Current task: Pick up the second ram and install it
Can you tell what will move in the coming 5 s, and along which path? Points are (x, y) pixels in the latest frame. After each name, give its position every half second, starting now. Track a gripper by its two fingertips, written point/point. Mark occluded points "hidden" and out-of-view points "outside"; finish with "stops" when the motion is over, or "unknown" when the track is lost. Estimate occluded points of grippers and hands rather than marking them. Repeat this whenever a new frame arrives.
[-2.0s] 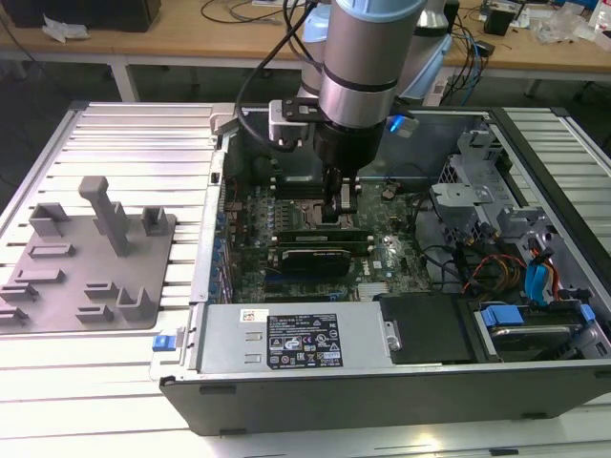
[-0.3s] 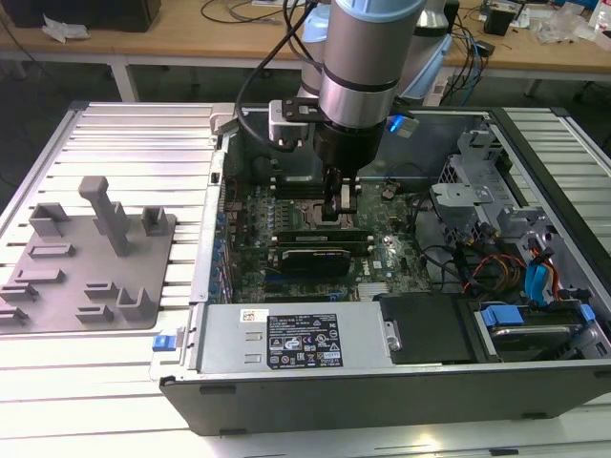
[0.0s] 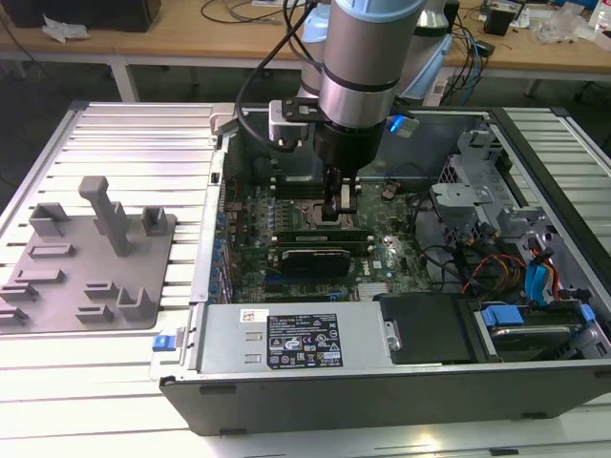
gripper: (325, 229)/(325, 229) (327, 229)/(327, 229) (335, 229)/(335, 229) (344, 229)/(344, 229) (352, 229)/(352, 229) (362, 229)/(362, 229) (362, 232)/(362, 232) (362, 235)/(362, 235) (360, 237)/(360, 237) stops

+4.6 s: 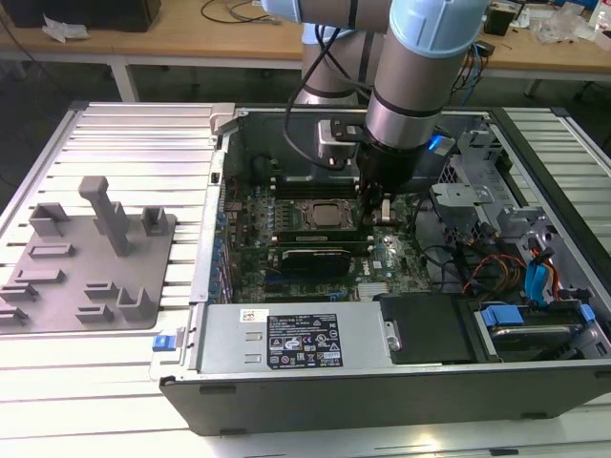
gripper: (360, 240)/(360, 240) (359, 241)/(359, 241) (359, 242)/(359, 242) (359, 243)/(359, 243) (360, 238)/(360, 238) (362, 231)/(362, 231) (359, 231)/(359, 231) (350, 231)/(350, 231) (341, 231)/(341, 231) (337, 231)/(337, 231) (331, 231)/(331, 231)

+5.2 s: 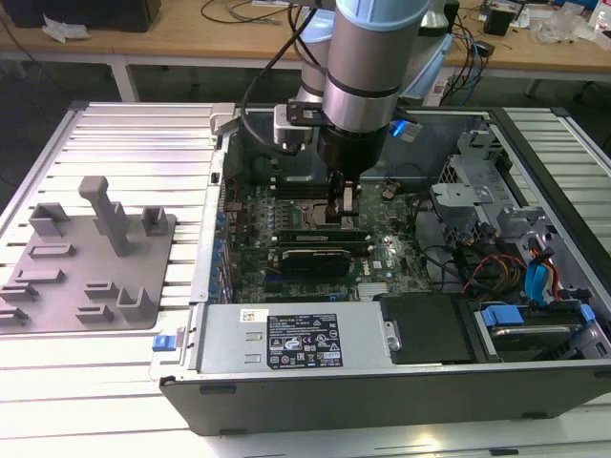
gripper: (327, 231)/(327, 231) (314, 232)/(314, 232) (309, 232)/(309, 232) (306, 233)/(306, 233) (305, 236)/(305, 236) (305, 239)/(305, 239) (306, 240)/(306, 240) (306, 243)/(306, 243) (306, 244)/(306, 244) (306, 239)/(306, 239) (308, 224)/(308, 224)

